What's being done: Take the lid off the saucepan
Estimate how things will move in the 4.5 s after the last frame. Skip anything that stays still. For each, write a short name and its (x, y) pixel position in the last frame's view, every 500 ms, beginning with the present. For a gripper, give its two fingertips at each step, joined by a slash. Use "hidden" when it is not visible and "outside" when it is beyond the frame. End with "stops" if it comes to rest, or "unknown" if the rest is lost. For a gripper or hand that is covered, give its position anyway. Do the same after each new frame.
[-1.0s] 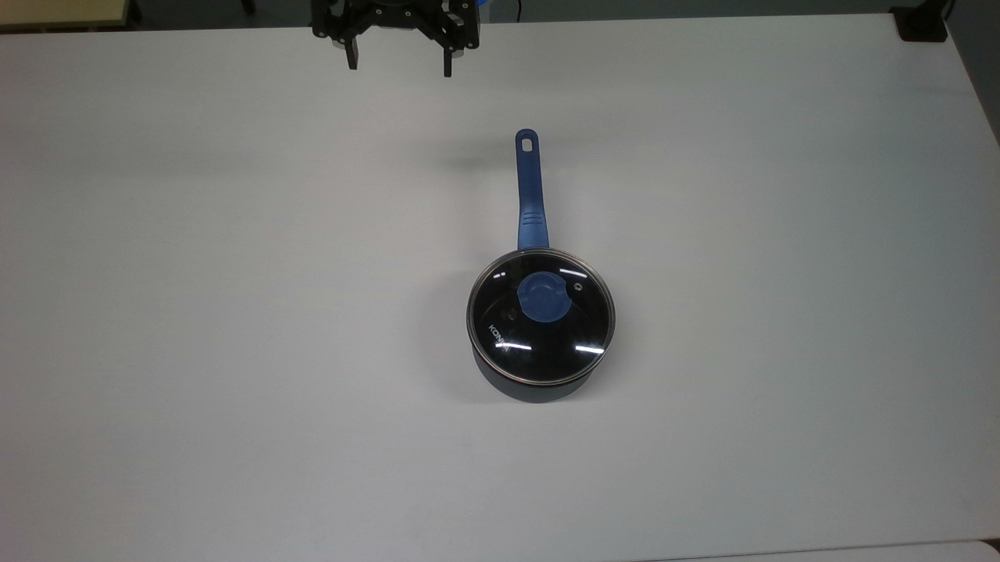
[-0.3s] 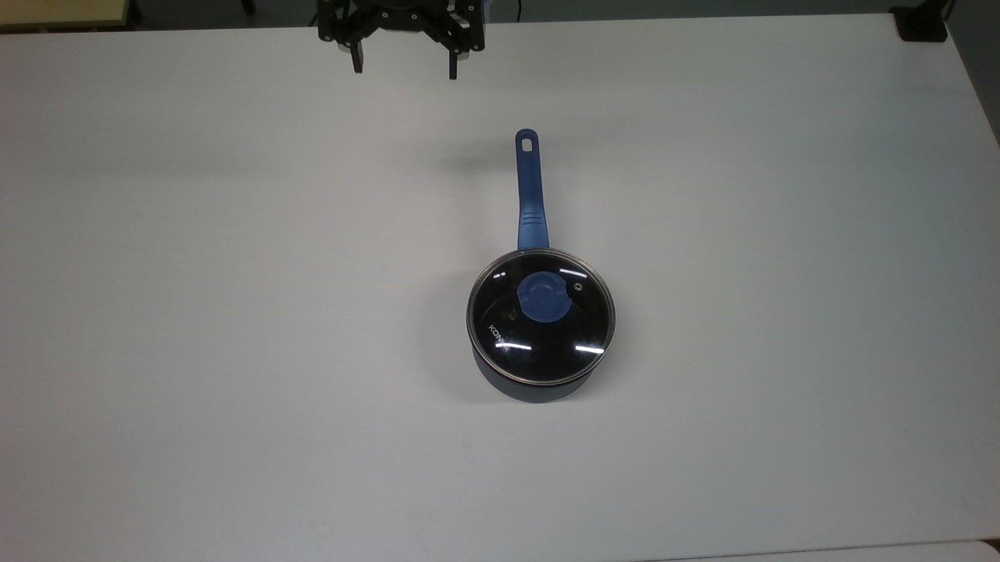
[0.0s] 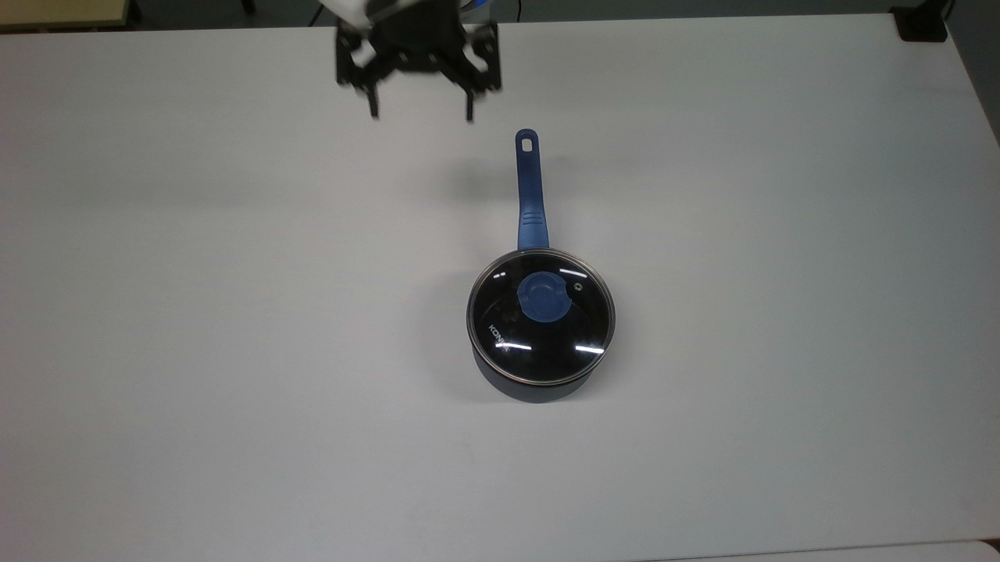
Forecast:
glass lid with blue knob: (541, 315) (541, 315) (541, 315) (541, 315) (541, 315) (541, 315) (500, 275) (422, 220) stops
gripper: (379, 112)/(465, 116) (469, 233)/(551, 227) (502, 310)/(581, 301) (511, 316)/(578, 308) (516, 315)/(577, 307) (521, 314)/(569, 305) (488, 274)/(538, 264) (382, 210)/(428, 201) (400, 219)/(442, 210) (382, 206)/(448, 192)

